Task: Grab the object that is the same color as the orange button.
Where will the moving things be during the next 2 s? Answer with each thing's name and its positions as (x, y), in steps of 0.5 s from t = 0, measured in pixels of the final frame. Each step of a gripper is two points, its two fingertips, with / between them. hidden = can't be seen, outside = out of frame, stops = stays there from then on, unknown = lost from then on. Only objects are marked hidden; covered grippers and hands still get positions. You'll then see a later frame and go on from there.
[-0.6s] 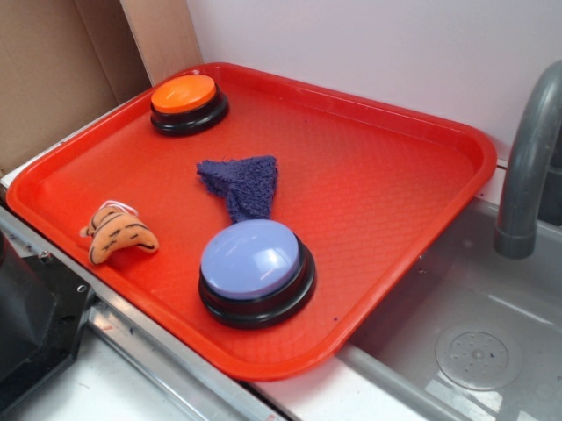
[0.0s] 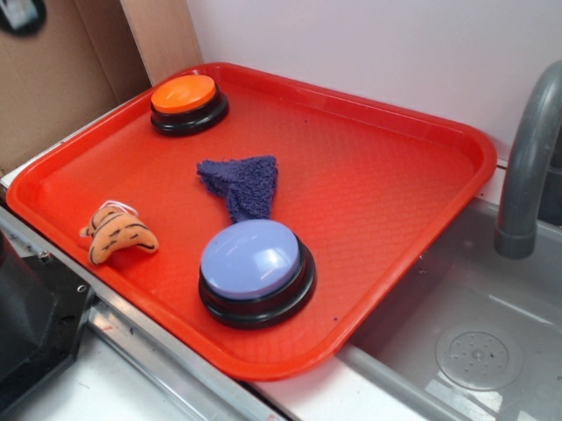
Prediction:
orange plush toy: (119, 233) (119, 233) (117, 230) (112, 221) (107, 220)
robot's right gripper: outside/(34, 32) (39, 122)/(77, 149) (92, 208)/(130, 243) (113, 238)/(144, 265) (106, 226)/(135, 244)

